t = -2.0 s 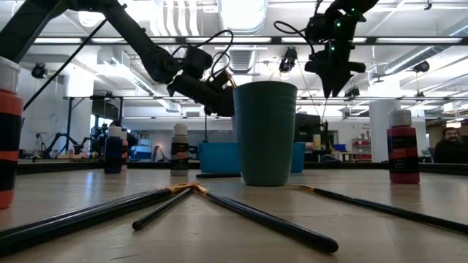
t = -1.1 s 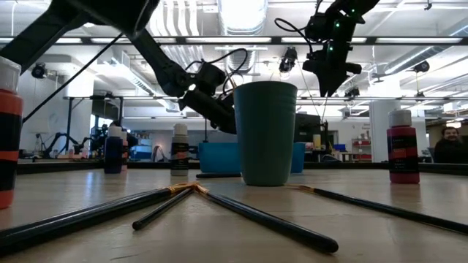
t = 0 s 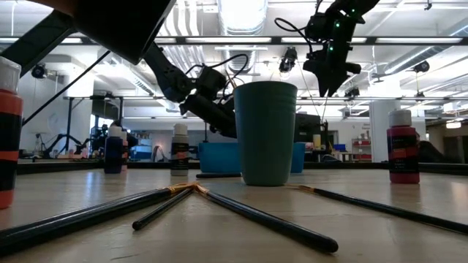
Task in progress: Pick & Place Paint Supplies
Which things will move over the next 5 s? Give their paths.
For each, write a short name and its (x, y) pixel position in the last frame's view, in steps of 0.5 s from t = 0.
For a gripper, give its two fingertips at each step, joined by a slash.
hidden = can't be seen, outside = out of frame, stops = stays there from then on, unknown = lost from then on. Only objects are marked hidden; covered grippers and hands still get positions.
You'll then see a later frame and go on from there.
robot's left gripper: (247, 137)/(254, 138) (246, 136)/(255, 138) (246, 135)/(255, 138) (245, 136)/(256, 137) (239, 135)/(253, 139) (239, 136)/(254, 139) (242, 132)/(256, 135) (237, 126)/(250, 130) (229, 116)/(241, 119) (226, 109)/(239, 111) (224, 111)/(237, 113)
robot's right gripper: (321, 98)/(328, 97) (306, 83)/(311, 83) (316, 77)/(320, 77) (321, 93)/(324, 93) (316, 88)/(322, 87) (316, 87)/(320, 87) (316, 86)/(319, 86) (315, 87)/(320, 86) (302, 82)/(308, 82) (286, 50)/(292, 50) (293, 41)/(297, 40)

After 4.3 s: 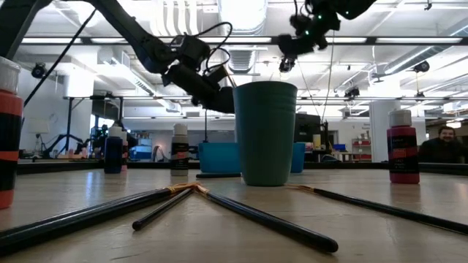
robot's left gripper: (228, 109)/(240, 111) (227, 108)/(240, 110) (223, 105)/(234, 107) (180, 57)/(188, 51) (118, 49)/(118, 36) (49, 25)/outside outside outside outside outside outside
robot's right gripper: (285, 57)/(291, 57) (293, 44)/(298, 43) (295, 41)/(298, 40) (302, 56)/(303, 56) (318, 63)/(320, 63) (317, 63)/(321, 63) (318, 65)/(321, 65) (313, 62)/(318, 62) stops

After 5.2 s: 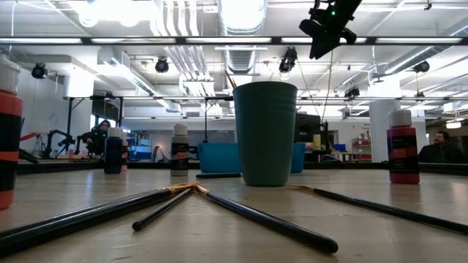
green paint bottle: hidden hidden hidden hidden (84, 22) (166, 41) (204, 86) (220, 115) (219, 123) (219, 129) (219, 135)
robot's left gripper: outside outside outside outside outside (186, 34)/(192, 31) (207, 88)/(213, 87) (220, 109)/(225, 107) (220, 116)/(226, 115) (217, 131)/(223, 130) (220, 134)/(226, 134)
robot's right gripper: (310, 59)/(314, 60) (309, 58)/(314, 59) (309, 58)/(314, 59) (310, 59)/(314, 59) (307, 58)/(311, 59) (314, 62)/(320, 63) (318, 71)/(325, 72) (328, 94)/(336, 93) stops

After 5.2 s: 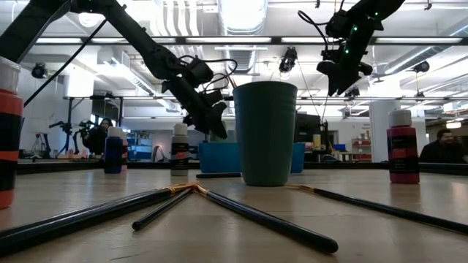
robot's left gripper: (219, 136)/(225, 136) (219, 136)/(226, 136) (220, 132)/(229, 131) (218, 130)/(228, 129) (216, 131)/(225, 130) (205, 123)/(214, 123) (199, 104)/(208, 103) (191, 109)/(200, 109) (195, 90)/(203, 88) (192, 79)/(200, 76) (188, 82)/(196, 78)

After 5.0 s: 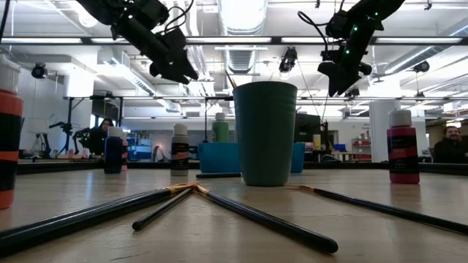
robot's left gripper: (188, 82)/(196, 78) (161, 85)/(168, 83) (137, 96)/(147, 96) (124, 103)/(136, 105) (122, 104)/(134, 107) (117, 105)/(129, 108) (114, 105)/(128, 107) (119, 118)/(129, 120) (115, 127)/(123, 129) (117, 137)/(125, 139) (117, 138)/(125, 140)

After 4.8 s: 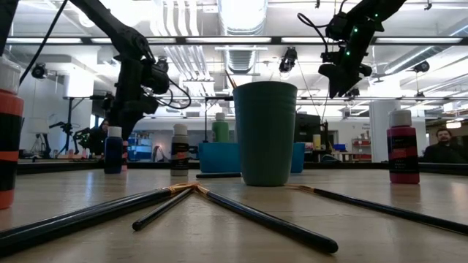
pink paint bottle: (121, 150) (121, 150) (121, 150) (121, 150) (121, 150) (124, 150) (146, 126) (184, 112) (208, 113) (212, 130) (213, 143)
robot's left gripper: (116, 138)/(124, 140) (118, 138)/(125, 140) (119, 139)/(123, 140) (119, 139)/(123, 139) (119, 139)/(123, 140) (123, 138)/(126, 139) (144, 114)/(147, 114) (184, 90)/(186, 90) (206, 104)/(207, 103) (210, 118)/(212, 117) (209, 132)/(212, 132)

